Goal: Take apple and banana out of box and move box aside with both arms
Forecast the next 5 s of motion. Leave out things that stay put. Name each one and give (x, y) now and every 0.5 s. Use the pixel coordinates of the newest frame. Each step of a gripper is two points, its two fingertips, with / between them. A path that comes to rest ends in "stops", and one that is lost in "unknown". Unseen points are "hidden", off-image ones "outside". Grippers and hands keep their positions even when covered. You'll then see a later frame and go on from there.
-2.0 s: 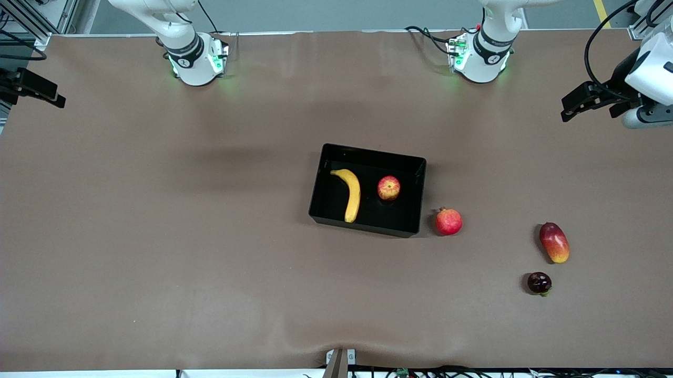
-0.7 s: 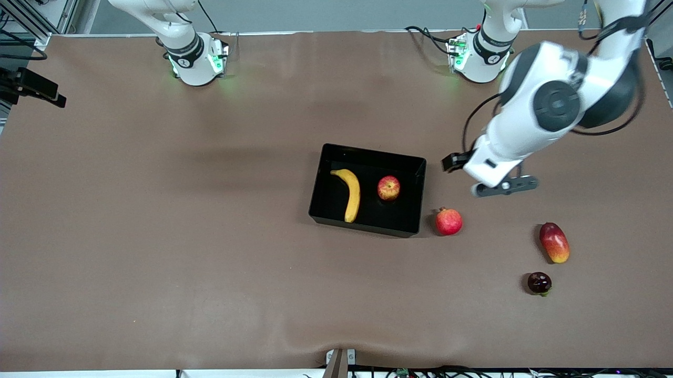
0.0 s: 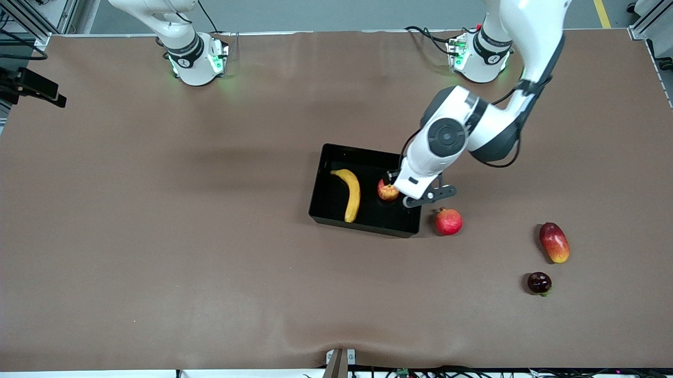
red-yellow apple: (389, 188) hidden hidden hidden hidden (464, 216) (511, 226) (512, 244) (505, 249) stops
robot's left gripper: (392, 182)/(421, 174) (377, 188)/(404, 179) (376, 191)/(401, 182) (377, 191)/(396, 184) (387, 192)/(407, 184) (459, 209)/(482, 200) (505, 227)/(525, 218) (499, 247)/(518, 239) (493, 251)/(511, 244) (495, 257)/(520, 248) (483, 248)/(512, 240)
robot's right gripper: (21, 100)/(64, 103) (21, 100)/(64, 103) (21, 100)/(64, 103) (21, 100)/(64, 103) (21, 100)/(64, 103) (21, 100)/(65, 103) (21, 100)/(65, 103) (21, 100)/(65, 103) (39, 109)/(82, 110) (57, 124)/(99, 123) (78, 150)/(118, 149)

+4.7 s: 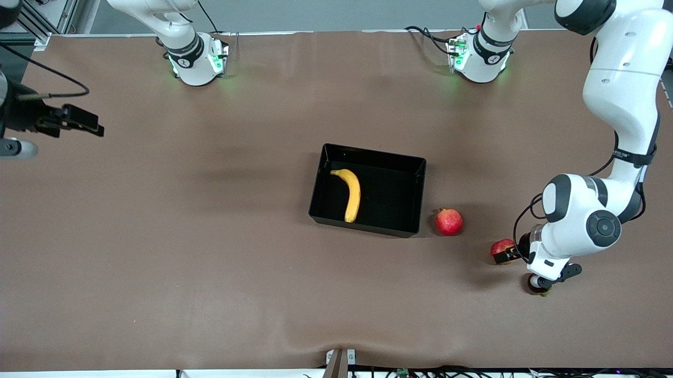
yellow banana: (350, 193) (350, 193) (350, 193) (350, 193) (350, 193) (350, 193) (350, 193) (349, 194) (345, 201) (355, 204) (409, 206)
robot's left gripper: (497, 258)/(522, 249) (469, 240)/(499, 234) (403, 211)/(434, 207) (359, 191)/(389, 186) (340, 192)/(368, 190) (338, 194)/(365, 192) (345, 195)/(359, 194) (346, 195)/(357, 195) (341, 204)/(352, 203) (347, 203)/(359, 202) (407, 205)/(421, 203)
robot's right gripper: (62, 133)/(102, 132) (80, 154)/(119, 153) (93, 171)/(130, 170) (134, 186)/(170, 181) (154, 186)/(188, 184) (165, 189)/(198, 187) (174, 198)/(207, 195) (191, 204)/(223, 200) (194, 205)/(224, 202) (196, 205)/(227, 201) (213, 201)/(243, 194)

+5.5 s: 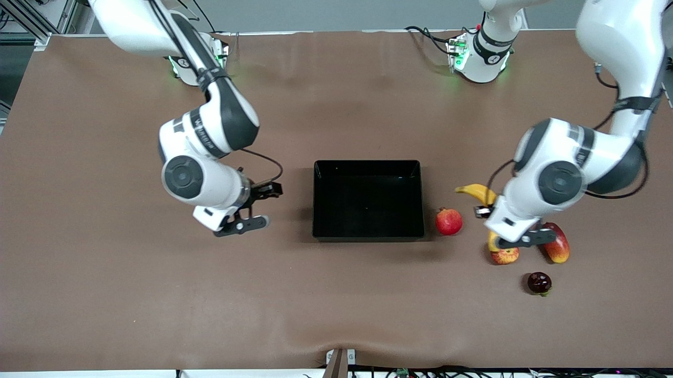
yellow banana: (486, 212) (520, 216) (515, 219) stops
black box: (368, 201) (368, 201) (368, 201) (368, 201) (361, 197) (324, 186) (256, 194) (180, 207) (140, 211) (131, 210) (134, 212)
robot's left gripper: (485, 215)/(498, 212) (518, 218)/(529, 214) (512, 221)/(522, 215) (512, 223)/(521, 218) (511, 222)/(522, 215) (512, 231)/(535, 217) (526, 230)/(556, 219) (536, 210)/(573, 199) (539, 187)/(579, 179) (537, 169)/(578, 162) (539, 155)/(582, 148)
robot's right gripper: (245, 201)/(276, 194) (276, 207)/(306, 199) (305, 211)/(333, 204) (301, 210)/(328, 203) (307, 203)/(317, 201) (263, 183)/(265, 183) (203, 190)/(205, 190) (122, 203)/(124, 202) (71, 206)/(73, 206) (82, 209)/(83, 209) (86, 209)/(88, 209)

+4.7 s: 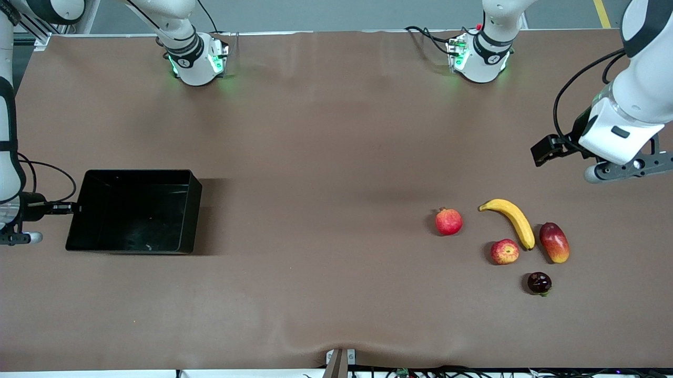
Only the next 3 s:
robot's left gripper: (537, 163)/(580, 155) (544, 148)/(588, 141) (561, 134)/(605, 128) (555, 123)/(599, 117) (556, 112)/(600, 107) (558, 114)/(602, 109) (564, 115)/(606, 109)
robot's right gripper: (85, 209)/(86, 209) (82, 208)/(84, 208) (58, 218)/(77, 218) (51, 220)/(82, 219) (23, 194)/(59, 195) (37, 162)/(75, 163) (29, 147)/(72, 148)

